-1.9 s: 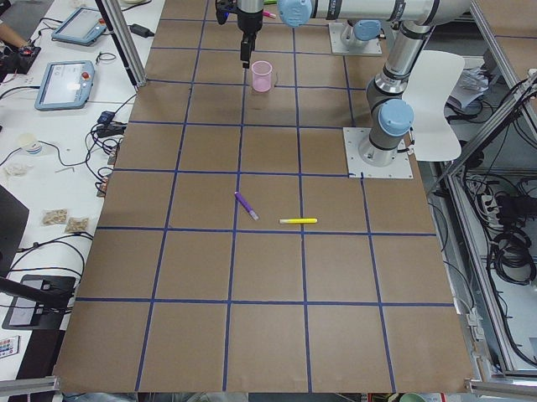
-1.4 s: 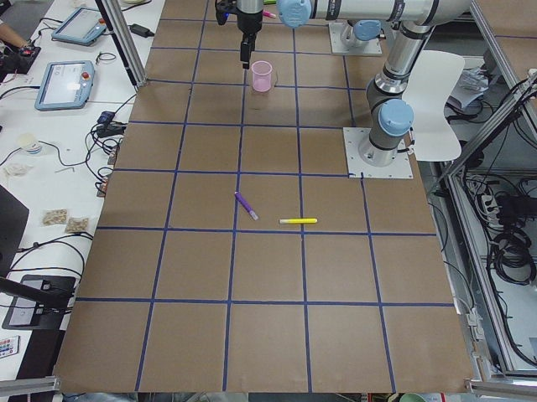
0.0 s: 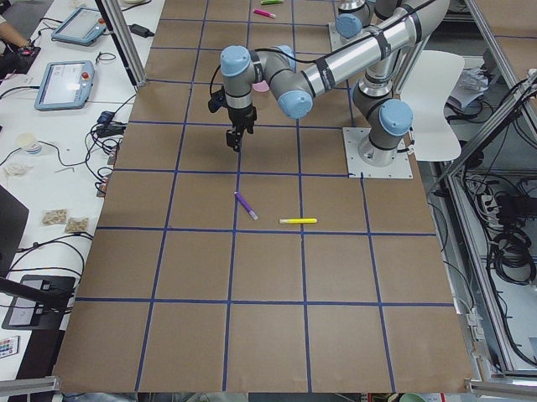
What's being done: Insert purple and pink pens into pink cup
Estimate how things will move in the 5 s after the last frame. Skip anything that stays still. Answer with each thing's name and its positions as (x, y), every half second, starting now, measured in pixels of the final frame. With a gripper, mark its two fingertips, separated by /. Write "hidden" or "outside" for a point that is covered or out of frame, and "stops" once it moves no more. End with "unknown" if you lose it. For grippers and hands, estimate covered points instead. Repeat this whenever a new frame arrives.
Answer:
purple pen: (246, 205) (246, 205) (246, 205) (246, 205) (246, 205) (246, 205) (246, 205) (245, 206) (244, 206) (243, 203) (238, 189)
pink pen: (264, 13) (264, 13) (264, 13) (264, 15) (259, 14) (251, 12) (246, 14) (253, 33) (260, 51) (260, 56) (259, 59)
robot's left gripper: (238, 151)/(250, 135) (234, 178)/(248, 162) (241, 195)/(253, 177) (239, 199)/(253, 182) (230, 200)/(247, 187) (232, 202)/(250, 189) (233, 204)/(250, 191) (236, 204)/(244, 198) (235, 201)/(240, 198) (231, 193)/(236, 190) (227, 180)/(231, 177)
robot's right gripper: outside (250, 6)/outside (252, 13)/(262, 7) (256, 15)/(260, 13) (254, 8)/(256, 7) (242, 0)/outside (237, 14)/(239, 13) (245, 34)/(248, 32) (252, 43)/(255, 42) (252, 48)/(255, 47) (252, 50)/(255, 48)

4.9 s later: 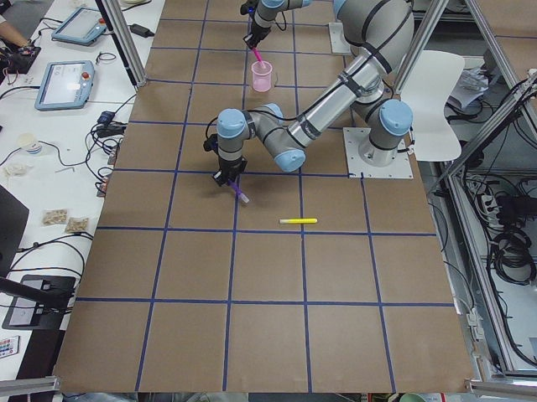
purple pen: (238, 191) (238, 185) (234, 153) (233, 116) (241, 78) (250, 70) (258, 62) (260, 65) (261, 68) stops
pink pen: (259, 59) (259, 59) hidden hidden (260, 74) stops
robot's left gripper: (227, 183)/(232, 180) (226, 175)/(231, 172) (221, 153)/(226, 150) (219, 107)/(223, 103) (228, 71)/(231, 67) (235, 58)/(238, 54) (246, 49)/(249, 45) (246, 51)/(249, 47) (247, 54)/(250, 50) (248, 57)/(251, 53) (247, 60)/(252, 55)
robot's right gripper: (251, 49)/(254, 47) (250, 51)/(258, 46) (240, 38)/(251, 31) (231, 5)/outside outside outside outside outside outside outside outside

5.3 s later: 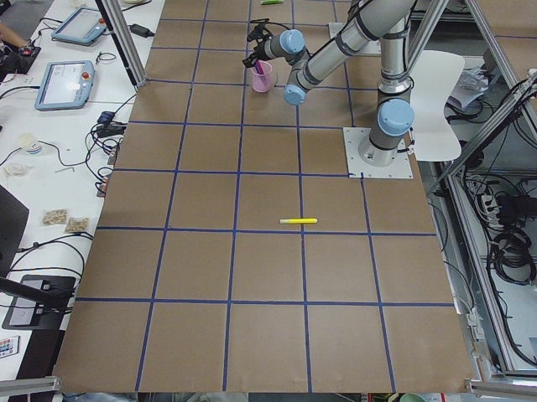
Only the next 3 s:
robot's left gripper: (245, 62)/(254, 52) (232, 61)/(242, 47) (225, 65)/(233, 48) (243, 69)/(248, 53) (251, 68)/(253, 53) (257, 65)/(259, 49) (257, 66)/(258, 50)

